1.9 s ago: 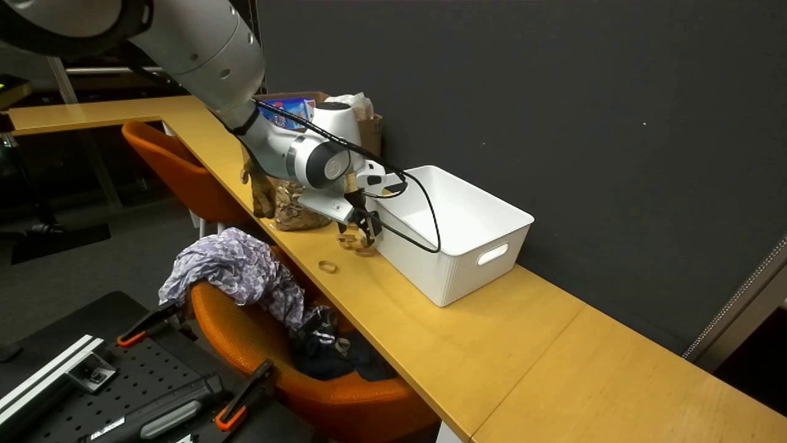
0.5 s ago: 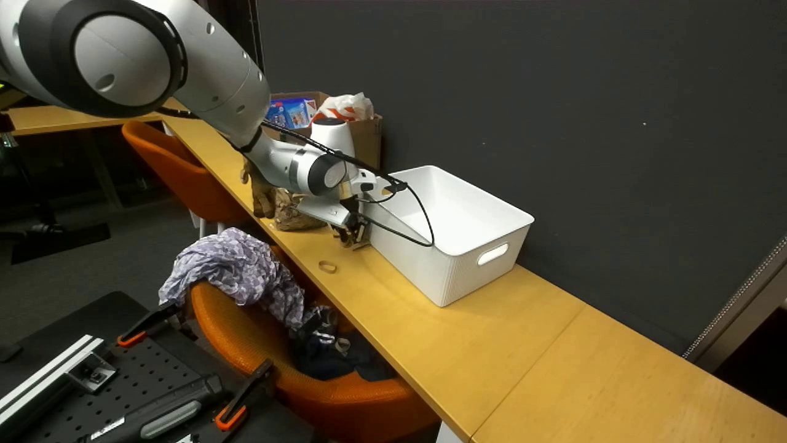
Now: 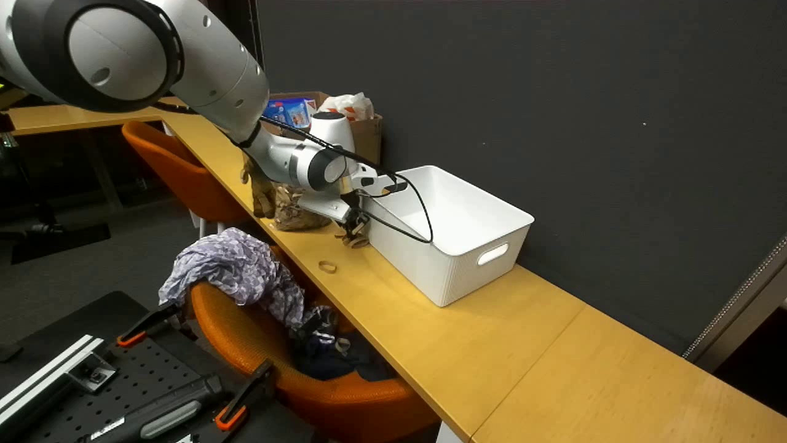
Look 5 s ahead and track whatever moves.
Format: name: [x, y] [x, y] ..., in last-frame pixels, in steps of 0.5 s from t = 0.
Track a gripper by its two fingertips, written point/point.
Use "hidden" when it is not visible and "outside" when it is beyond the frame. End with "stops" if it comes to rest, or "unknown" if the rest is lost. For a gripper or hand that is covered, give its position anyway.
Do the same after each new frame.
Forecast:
tan rubber band: [353, 239] [352, 223] [349, 225] [346, 229] [343, 233] [342, 230] [334, 202] [319, 172] [303, 146] [301, 150] hidden
tan rubber band: [344, 236] [344, 235] [344, 235] [343, 235] [343, 235] [343, 230] [335, 202] [320, 172] [305, 146] [303, 150] hidden
gripper: [352, 239]/[351, 238] [352, 221]/[351, 221] [344, 230]/[341, 230] [345, 237]/[328, 232] [341, 237]/[335, 236] [343, 233]/[342, 232] [335, 211]/[333, 211] [326, 144]/[324, 143] [306, 137]/[304, 137] [305, 147]/[303, 147] [307, 144]/[292, 146]

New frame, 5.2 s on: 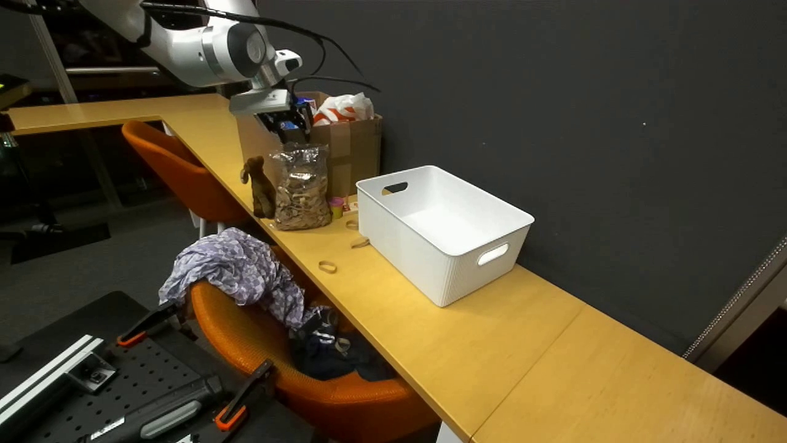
tan rubber band: [328, 266] [328, 266] [328, 266] [328, 266] [328, 266] [328, 266] [336, 257] [347, 244] stops
gripper: [308, 139]/[287, 141] [316, 148]/[285, 148] [330, 217]/[301, 207] [341, 251]/[318, 234] [338, 267]/[317, 249] [336, 272]/[322, 260] [333, 267]/[331, 266] [350, 244]/[349, 244] [357, 237]/[356, 237] [358, 242]/[355, 240] [364, 247]/[347, 240]

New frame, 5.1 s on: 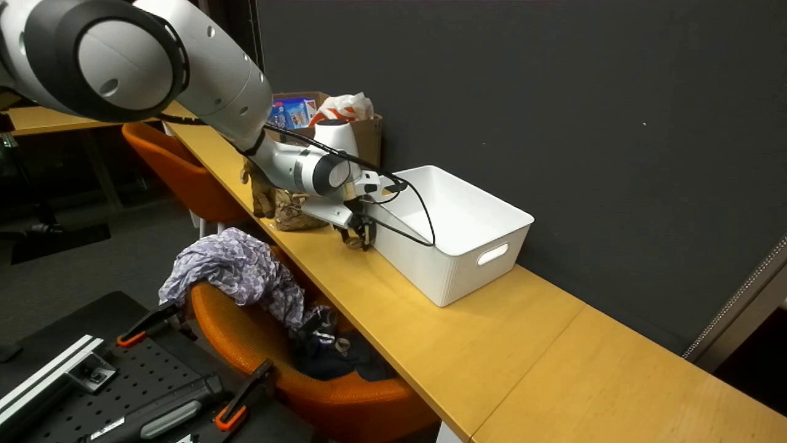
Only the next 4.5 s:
tan rubber band: [353, 244] [355, 243] [341, 225] [322, 165] [305, 141] [301, 140] [309, 155] hidden hidden hidden
tan rubber band: [360, 244] [358, 243] [344, 225] [325, 165] [307, 141] [303, 140] [311, 155] hidden hidden hidden
gripper: [365, 248]/[347, 241] [361, 245]/[355, 242] [341, 231]/[340, 230] [326, 159]/[325, 159] [297, 111]/[296, 111] [306, 141]/[306, 141] [309, 157]/[308, 157] [300, 152]/[292, 153] [300, 133]/[275, 138] [297, 116]/[267, 122]

